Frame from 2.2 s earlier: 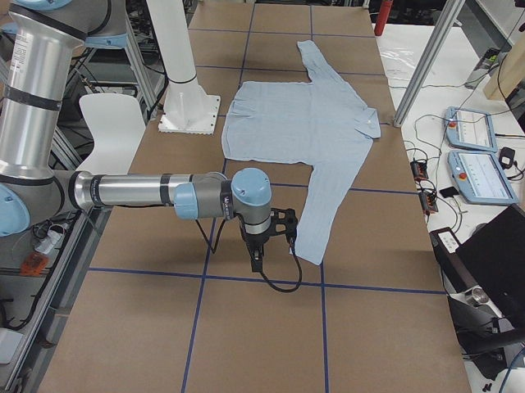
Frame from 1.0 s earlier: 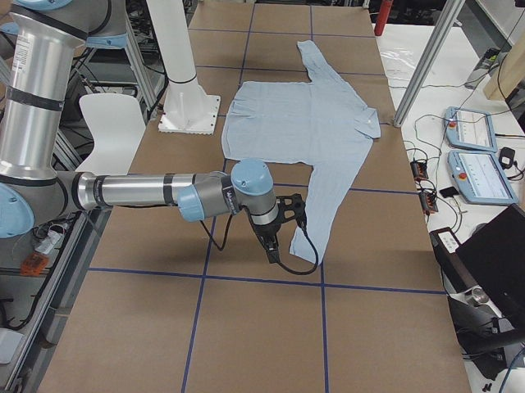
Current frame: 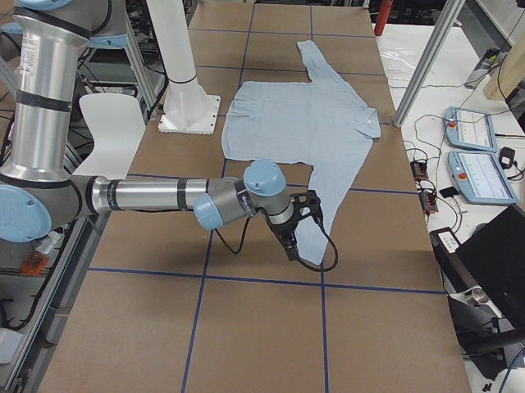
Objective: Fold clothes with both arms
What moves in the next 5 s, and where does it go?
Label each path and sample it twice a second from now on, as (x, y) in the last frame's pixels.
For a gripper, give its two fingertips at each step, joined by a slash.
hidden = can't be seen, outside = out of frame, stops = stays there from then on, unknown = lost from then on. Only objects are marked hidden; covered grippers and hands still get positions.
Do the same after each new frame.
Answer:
light blue shirt: (308, 135) (308, 135) (308, 135) (308, 135) (308, 135) (308, 134) (308, 132) (308, 130) (306, 125) (304, 120) (303, 120)
robot's right gripper: (289, 229)/(296, 255) (295, 242)/(296, 268) (306, 238)/(303, 259) (313, 237)/(311, 255) (310, 240)/(308, 256) (308, 244)/(306, 259) (308, 250)/(308, 252) (318, 221)/(318, 221) (339, 145)/(339, 145) (334, 98)/(334, 99) (320, 82)/(320, 82)

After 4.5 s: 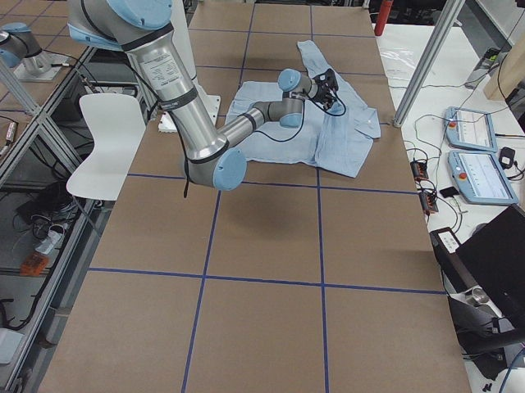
robot's left gripper: outside outside outside outside outside (312, 17)/(309, 22) (306, 34)/(305, 38) (301, 40)/(300, 45) stops
robot's right gripper: (334, 99)/(334, 99) (320, 82)/(320, 82) (310, 79)/(311, 84) (325, 83)/(325, 96) (339, 106)/(341, 119) (344, 134)/(352, 152) (344, 156)/(354, 176) stops

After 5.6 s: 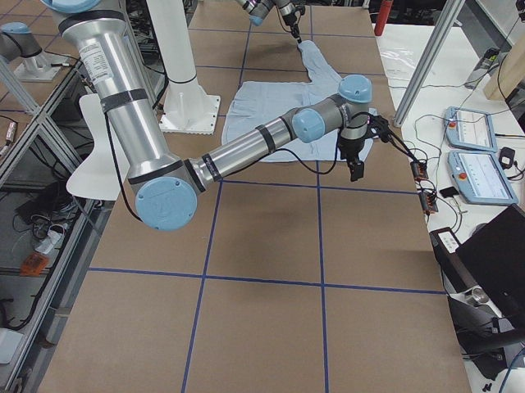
robot's left gripper: (300, 44)/(300, 44) (302, 44)/(302, 44) (313, 43)/(313, 43) (326, 56)/(326, 56) (325, 77)/(325, 77) (316, 101)/(316, 101) (309, 114)/(309, 115) (305, 107)/(303, 111) (295, 86)/(290, 92) (283, 73)/(278, 79) (261, 78)/(259, 85)
robot's right gripper: (344, 160)/(353, 180) (344, 160)/(353, 180) (343, 160)/(353, 181) (343, 161)/(353, 181) (343, 162)/(352, 182) (343, 162)/(352, 182) (343, 162)/(352, 182) (342, 160)/(351, 180) (323, 138)/(326, 158) (285, 124)/(283, 143) (263, 124)/(259, 142)

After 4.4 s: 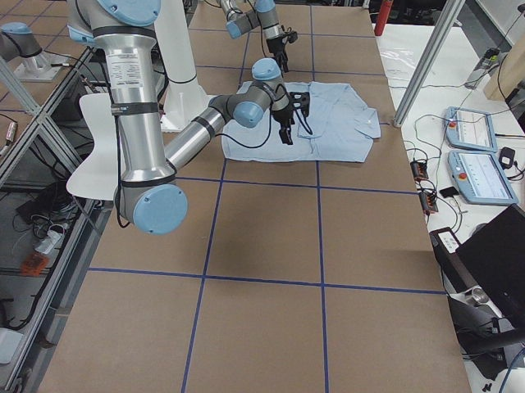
robot's left gripper: (288, 75)/(283, 81) (266, 77)/(263, 83) (255, 78)/(253, 86) (251, 81)/(249, 87) (248, 84)/(247, 88) (247, 86)/(247, 87) (247, 86)/(247, 86) (250, 84)/(250, 84) stops
robot's right gripper: (296, 126)/(295, 145) (266, 125)/(262, 142) (261, 125)/(258, 142) (261, 125)/(257, 142) (260, 125)/(257, 142) (259, 126)/(256, 143) (254, 130)/(249, 147) (244, 141)/(239, 155) (238, 146)/(234, 158) (234, 151)/(231, 161) (232, 154)/(230, 162)

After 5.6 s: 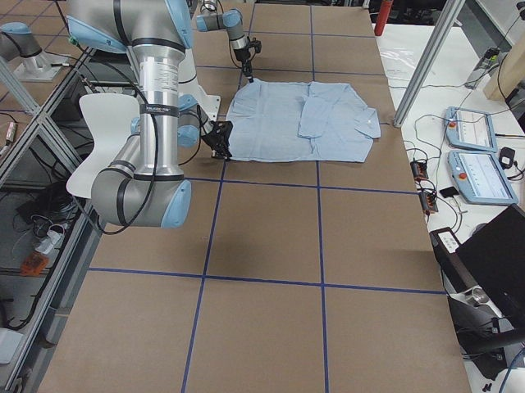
light blue shirt: (299, 123) (299, 122) (294, 117) (285, 110) (288, 110) (294, 112) (297, 115) (299, 118) stops
robot's left gripper: (252, 83)/(252, 83) (252, 83)/(252, 83) (250, 77)/(250, 77) (235, 47)/(235, 47) (241, 38)/(241, 38) (271, 37)/(271, 37) (299, 57)/(299, 57) (311, 73)/(311, 73) (312, 76)/(312, 77) (312, 77)/(312, 78) (309, 68)/(305, 77)
robot's right gripper: (231, 157)/(230, 161) (231, 157)/(231, 157) (234, 144)/(234, 144) (222, 116)/(222, 116) (231, 99)/(231, 99) (263, 96)/(263, 96) (303, 109)/(303, 109) (324, 134)/(324, 134) (327, 144)/(327, 144) (324, 143)/(324, 146) (325, 131)/(324, 145)

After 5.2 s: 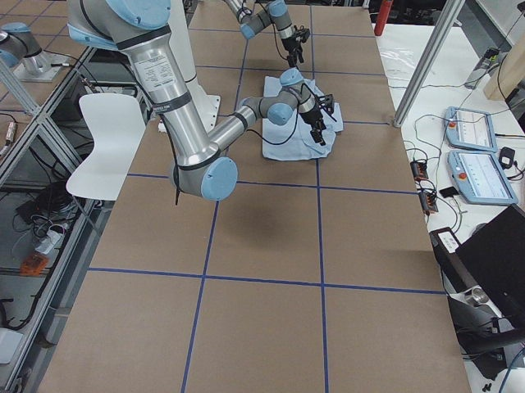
light blue shirt: (299, 120) (299, 120) (299, 120) (299, 119) (297, 115) (307, 101) (311, 99) stops
robot's left gripper: (303, 64)/(298, 73) (280, 71)/(276, 79) (273, 78)/(270, 84) (271, 83)/(271, 83) (280, 73)/(280, 73) (316, 60)/(316, 60) (350, 65)/(350, 65) (357, 64)/(356, 68) (353, 56)/(349, 68) stops
robot's right gripper: (325, 130)/(324, 145) (324, 130)/(324, 145) (324, 131)/(324, 145) (324, 131)/(324, 145) (324, 131)/(324, 146) (324, 131)/(323, 145) (324, 129)/(323, 143) (323, 120)/(321, 135) (331, 112)/(323, 126) (330, 117)/(321, 128) (326, 119)/(317, 130)

